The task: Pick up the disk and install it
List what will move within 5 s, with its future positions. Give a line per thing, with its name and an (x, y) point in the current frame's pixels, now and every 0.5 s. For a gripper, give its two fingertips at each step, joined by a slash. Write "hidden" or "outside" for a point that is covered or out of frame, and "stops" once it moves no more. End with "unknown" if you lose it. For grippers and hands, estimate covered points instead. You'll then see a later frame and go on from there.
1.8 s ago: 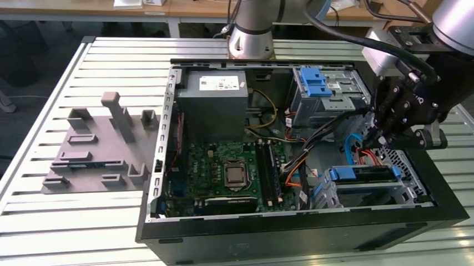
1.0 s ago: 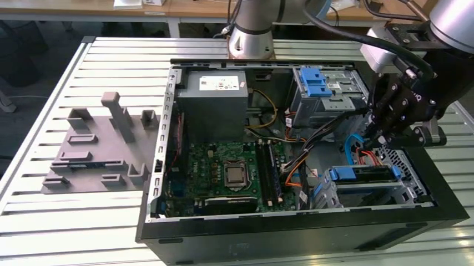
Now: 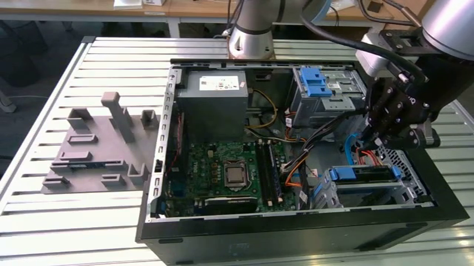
gripper: (367, 139)/(371, 147) (366, 142)/(370, 149) (367, 144)/(368, 147) (366, 144)/(368, 147) (366, 145)/(368, 148) (367, 148)/(369, 151) (367, 151)/(369, 154) (368, 155)/(369, 158) (369, 157)/(370, 161) stops

